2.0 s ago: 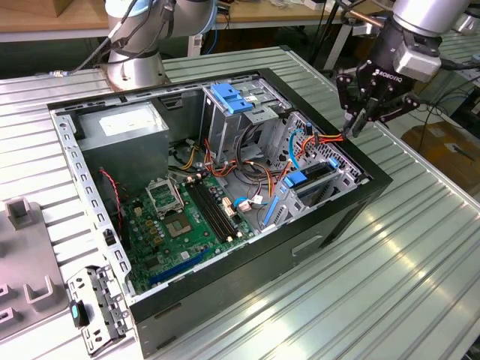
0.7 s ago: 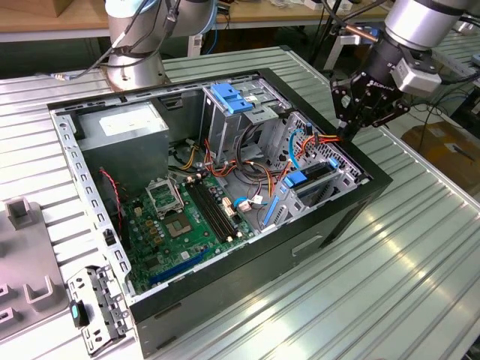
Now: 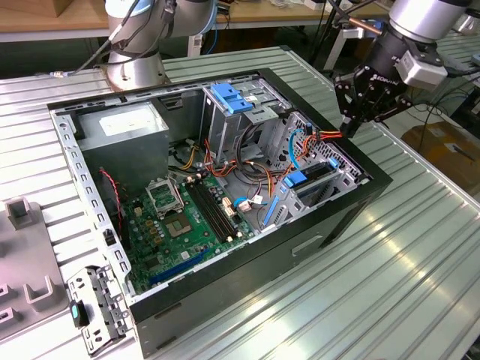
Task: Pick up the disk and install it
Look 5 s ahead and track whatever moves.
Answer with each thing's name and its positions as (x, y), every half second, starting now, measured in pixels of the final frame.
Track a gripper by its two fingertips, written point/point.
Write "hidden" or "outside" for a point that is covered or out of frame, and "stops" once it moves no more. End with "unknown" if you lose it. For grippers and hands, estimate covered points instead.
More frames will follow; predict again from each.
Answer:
gripper: (345, 131)/(349, 131) (344, 131)/(347, 132) (339, 133)/(343, 134) (339, 133)/(342, 134) (337, 134)/(340, 135) (336, 134)/(340, 136) (336, 135)/(340, 136) (332, 136)/(336, 138) stops

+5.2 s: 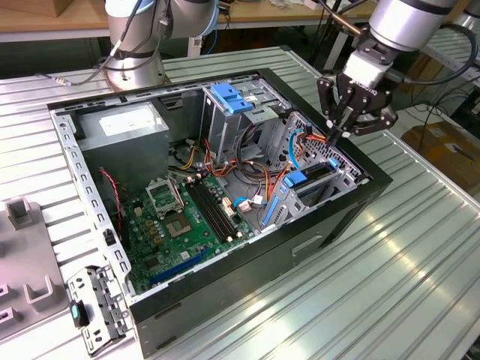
gripper: (331, 139)/(335, 141) (331, 139)/(334, 141) (329, 140)/(332, 143) (327, 142)/(330, 145) (324, 143)/(327, 146) (324, 143)/(327, 146) (324, 143)/(327, 146) (324, 143)/(327, 146) (324, 144)/(327, 147) (325, 149)/(327, 151) (323, 151)/(326, 154)

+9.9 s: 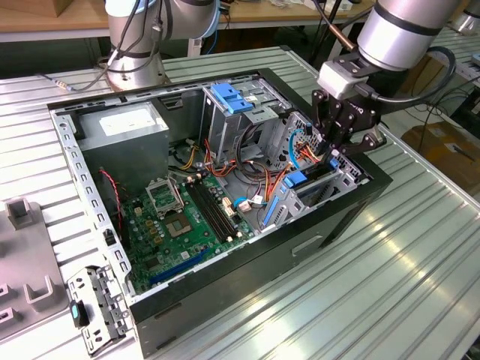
gripper: (322, 153)/(327, 159) (324, 155)/(325, 156) (325, 155)/(325, 155) (325, 155)/(325, 155) (325, 155)/(325, 155) (321, 157)/(321, 157) (315, 159)/(315, 159) (316, 156)/(317, 157) (321, 145)/(322, 145) (319, 139)/(320, 140) (314, 132)/(314, 132)

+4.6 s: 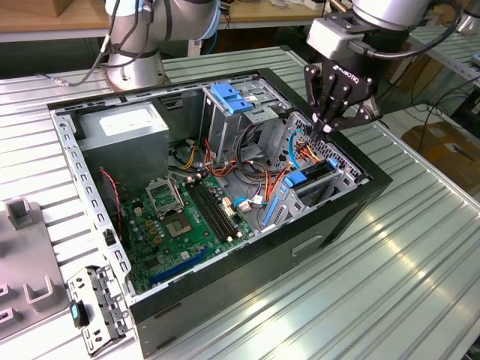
gripper: (318, 137)/(318, 138) (313, 131)/(313, 131) (307, 124)/(307, 124) (302, 120)/(302, 120) (299, 122)/(300, 122) (304, 126)/(304, 126) (303, 123)/(303, 123) (305, 122)/(308, 124) stops

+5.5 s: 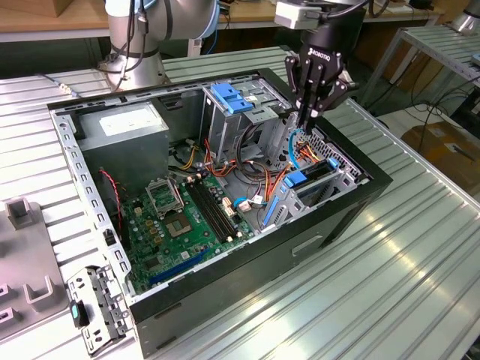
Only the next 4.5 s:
gripper: (304, 124)/(309, 128) (303, 127)/(309, 131) (307, 131)/(309, 132) (309, 134)/(312, 136) (306, 136)/(313, 141) (307, 138)/(311, 140) (308, 139)/(310, 141) (305, 143)/(307, 144) (305, 145)/(307, 146) (305, 147)/(308, 148)

